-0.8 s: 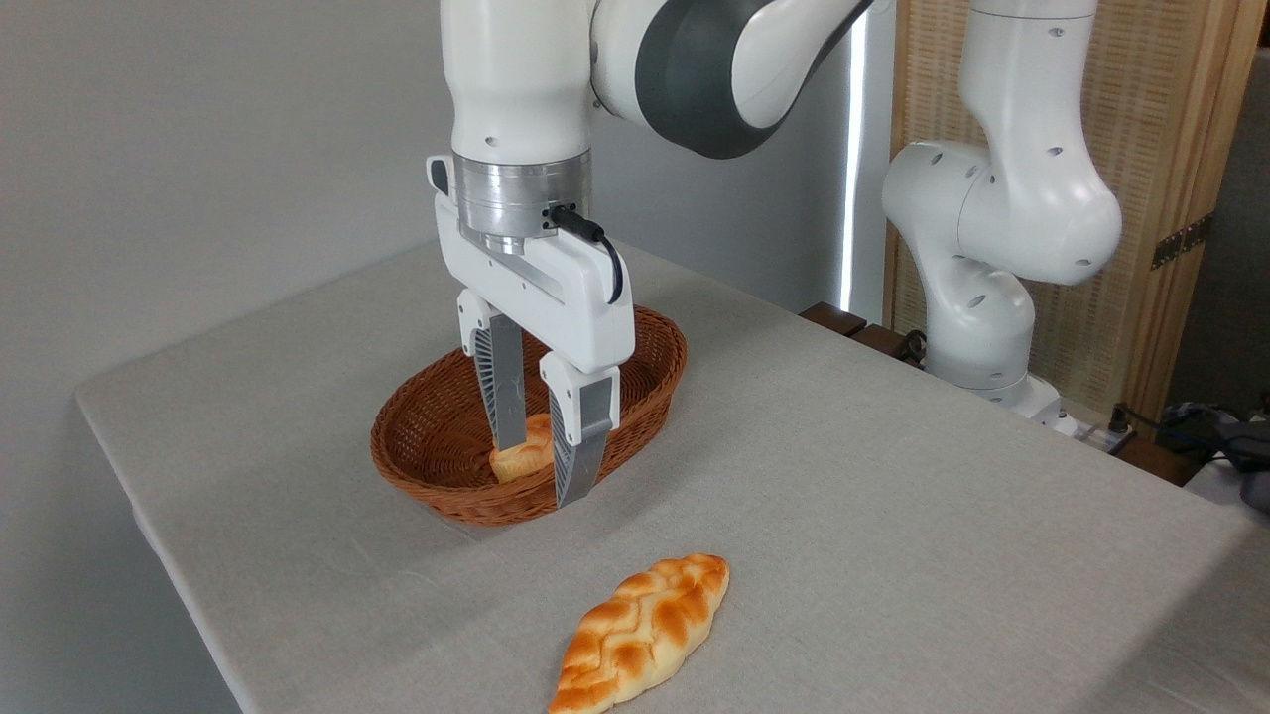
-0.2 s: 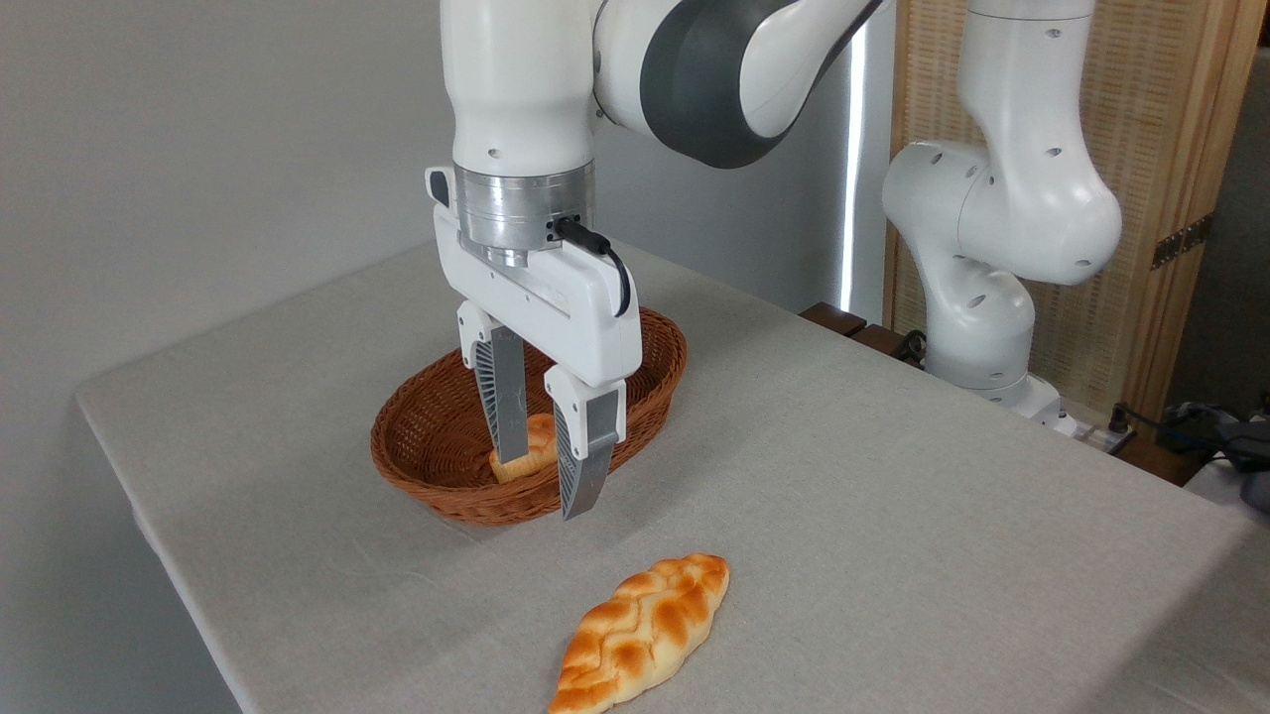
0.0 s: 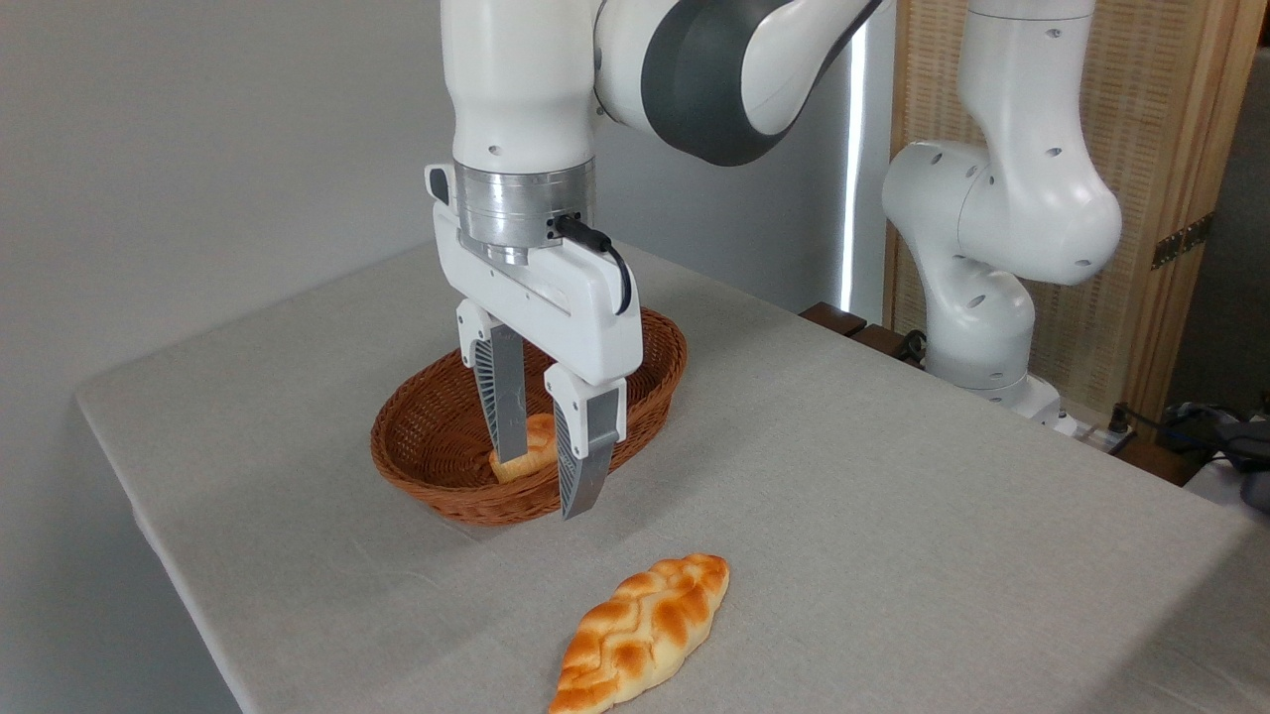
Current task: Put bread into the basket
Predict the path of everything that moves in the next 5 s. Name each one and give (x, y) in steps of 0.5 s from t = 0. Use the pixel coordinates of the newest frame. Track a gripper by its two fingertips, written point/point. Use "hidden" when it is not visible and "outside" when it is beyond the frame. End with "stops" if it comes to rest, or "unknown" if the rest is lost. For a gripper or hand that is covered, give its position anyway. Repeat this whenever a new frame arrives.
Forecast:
long braided bread: (641, 635) (641, 635) (641, 635) (640, 635) (640, 637) (640, 638) (638, 642) (568, 553) (481, 441) (467, 385) (500, 367)
robot gripper: (512, 458)/(575, 516) (545, 525)/(618, 585) (579, 582)/(654, 643) (601, 609)/(673, 670) (606, 615)/(671, 670) (611, 619)/(660, 663) (611, 620)/(656, 658) (545, 533)/(583, 566) (462, 423)/(493, 454) (451, 372)/(475, 400) (489, 361)/(507, 385)

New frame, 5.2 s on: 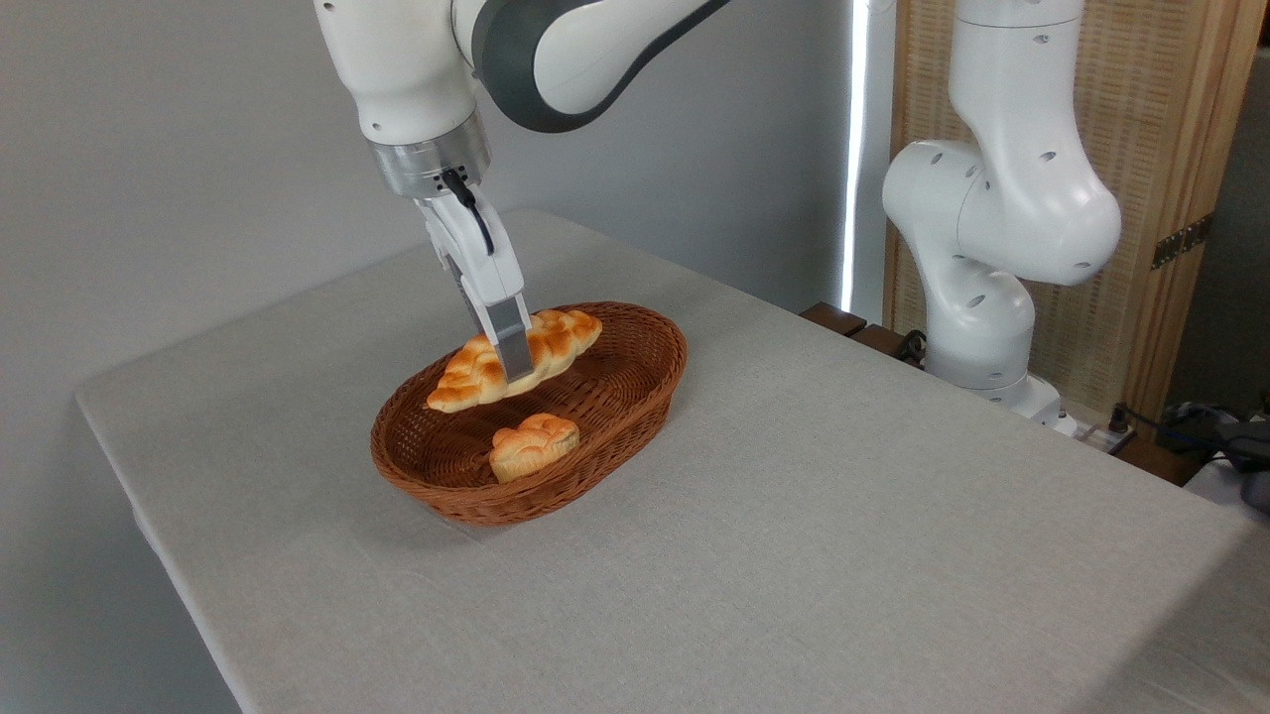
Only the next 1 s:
long braided bread: (514, 359) (503, 376) (492, 392)
robot gripper: (504, 357)/(520, 379) (495, 383)/(528, 419) (486, 408)/(536, 458)

